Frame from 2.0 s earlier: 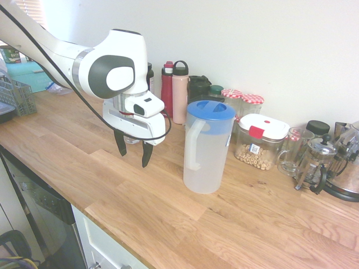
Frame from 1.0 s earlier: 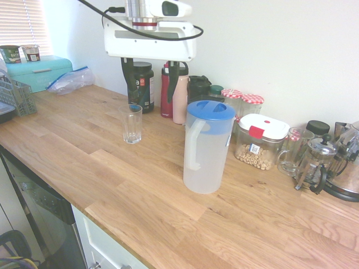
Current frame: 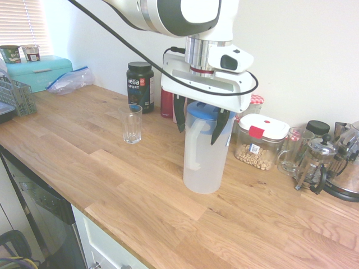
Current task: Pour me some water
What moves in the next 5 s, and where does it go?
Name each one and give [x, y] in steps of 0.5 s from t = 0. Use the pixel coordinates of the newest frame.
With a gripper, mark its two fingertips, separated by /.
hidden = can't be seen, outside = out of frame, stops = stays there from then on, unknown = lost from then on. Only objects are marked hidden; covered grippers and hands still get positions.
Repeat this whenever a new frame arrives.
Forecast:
translucent pitcher with blue lid: [207, 146] [207, 146] [207, 146] [207, 146] [205, 143] [170, 123] [152, 112] [148, 107] [147, 108] [150, 113] [148, 116]
robot gripper: [181, 132]/[212, 144] [183, 140]/[207, 149] [185, 147]/[202, 154] [187, 148]/[198, 153] [186, 145]/[196, 150] [157, 123]/[168, 126] [144, 107]/[155, 108] [146, 98]/[154, 94] [148, 93]/[155, 88] stops

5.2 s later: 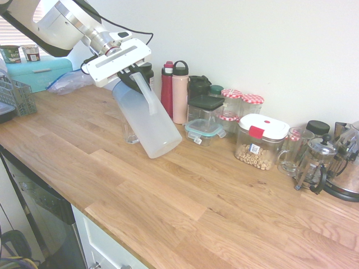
translucent pitcher with blue lid: [146, 117] [144, 113] [143, 112] [153, 114] [165, 114] [186, 114] [205, 121] [216, 130] [227, 137] [233, 145] [233, 149]
robot gripper: [145, 94]/[151, 90] [144, 89]/[154, 88] [144, 85]/[156, 86] [155, 82]/[167, 87] [166, 86]/[179, 93] [185, 97]/[194, 100] [200, 112]/[207, 111] [209, 122]/[216, 122] [220, 131]/[227, 131] [226, 141]/[233, 142] [221, 146]/[232, 150]

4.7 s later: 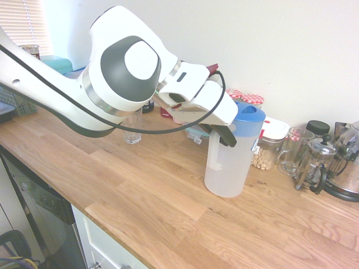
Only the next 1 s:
robot gripper: [227, 146]/[233, 147] [217, 147]/[231, 152] [207, 148]/[228, 158]

